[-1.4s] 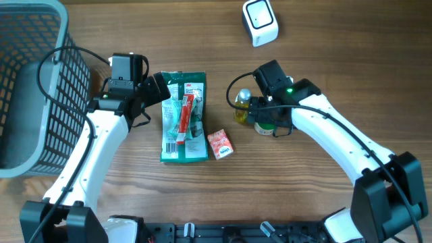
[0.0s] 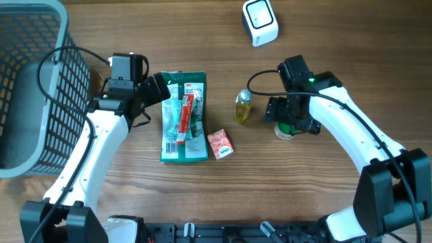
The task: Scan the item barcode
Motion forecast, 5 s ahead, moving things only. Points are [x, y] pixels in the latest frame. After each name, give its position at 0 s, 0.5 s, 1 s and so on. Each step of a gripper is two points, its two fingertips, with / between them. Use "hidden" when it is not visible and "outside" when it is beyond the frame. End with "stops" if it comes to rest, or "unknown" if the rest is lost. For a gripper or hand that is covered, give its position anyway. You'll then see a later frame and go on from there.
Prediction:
white jar with green lid: [287, 129] [286, 128] [286, 127] [285, 125] [284, 125] [283, 124] [284, 125] [278, 132] [258, 148] [250, 149] [254, 142]
robot's right gripper: [272, 120]/[304, 127] [274, 125]/[301, 133] [277, 126]/[298, 131] [272, 125]/[299, 122] [269, 122]/[299, 124] [271, 123]/[296, 125] [273, 122]/[294, 124] [268, 126]/[289, 129] [248, 144]/[265, 156] [238, 142]/[252, 159] [240, 137]/[255, 154]

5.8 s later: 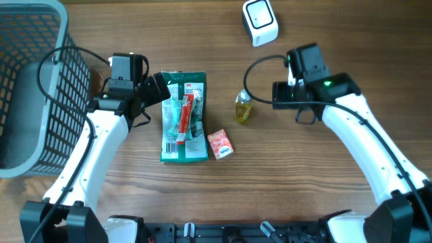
white jar with green lid: hidden [283, 11] [273, 5] [270, 5] [262, 7] [303, 45] [308, 126] [318, 129] [328, 131] [336, 133] [337, 132]
robot's right gripper: [276, 95]/[298, 93] [275, 20]/[300, 8] outside [253, 4]/outside [252, 1]/outside [293, 59]/[317, 56] [297, 123]/[319, 126] [332, 124]/[352, 134] [330, 123]/[350, 133] [330, 112]/[357, 126] [292, 80]/[322, 96]

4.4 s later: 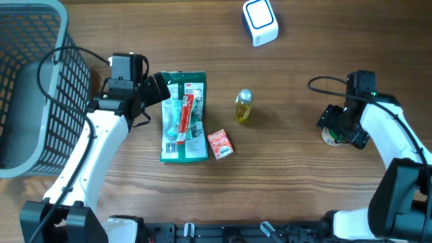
yellow bottle with silver cap: [243, 106] [243, 106] [243, 106] [243, 106] [244, 107] [248, 108] [254, 109] stops
robot's right gripper: [325, 126]/[351, 139] [304, 81]/[333, 98] [239, 79]/[272, 91] [235, 87]/[260, 95] [238, 94]/[255, 100] [240, 98]/[253, 99] [238, 105]/[259, 98] [235, 91]/[270, 84] [241, 101]/[273, 95] [241, 105]/[267, 100] [245, 104]/[263, 100]

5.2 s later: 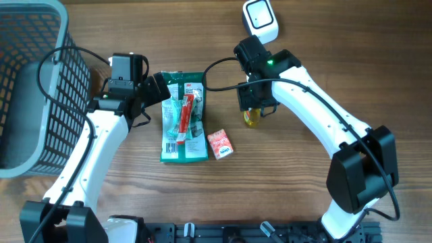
yellow bottle with silver cap: [254, 110] [254, 113] [255, 115] [255, 118] [258, 117] [262, 115] [265, 115] [265, 112] [273, 83] [286, 34] [278, 24]
robot's right gripper: [245, 104]/[263, 101] [252, 106]/[261, 104] [270, 99]/[274, 98] [266, 108]/[268, 107] [266, 108]/[267, 106] [266, 102]/[271, 101] [260, 109]/[270, 109] [261, 108]/[271, 106] [263, 110]/[274, 108] [285, 28]/[299, 24] [260, 3]/outside

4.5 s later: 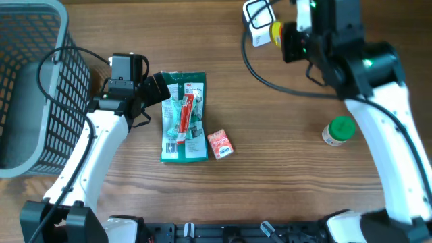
yellow bottle with silver cap: [286, 34] [278, 24] [271, 15] [269, 6] [295, 15] [329, 73] [328, 88] stops
robot's right gripper: [285, 28]/[299, 24] [260, 3]/outside [253, 6]/outside [254, 7]/[260, 0] [286, 14]/[298, 7] [328, 70]/[340, 70] [315, 77]/[350, 80] [293, 50]/[328, 49] [215, 132]/[243, 121] [221, 144]/[231, 141] [220, 141]/[230, 139]

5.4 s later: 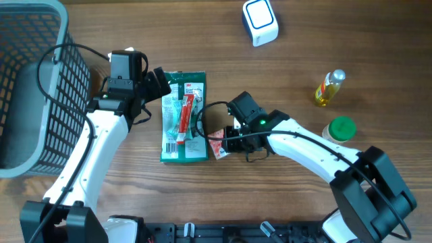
small red tissue pack: [221, 144] [221, 144] [221, 144] [220, 144] [220, 144] [220, 144] [228, 128] [231, 122] stops
robot's left gripper: [134, 90]/[163, 79] [184, 98]/[184, 98] [203, 124]/[203, 124] [207, 127]/[207, 127] [197, 120]/[197, 120] [194, 111]/[195, 111] [195, 111]/[196, 111] [212, 112]/[212, 112] [221, 119]/[221, 119] stops
robot's right gripper: [223, 145]/[233, 145] [223, 145]/[232, 145] [222, 146]/[231, 146] [225, 149]/[225, 149] [219, 151]/[219, 151] [218, 149]/[219, 149] [226, 124]/[230, 125] [238, 114]/[246, 116] [238, 118]/[246, 120] [232, 127]/[239, 129] [234, 121]/[242, 123]

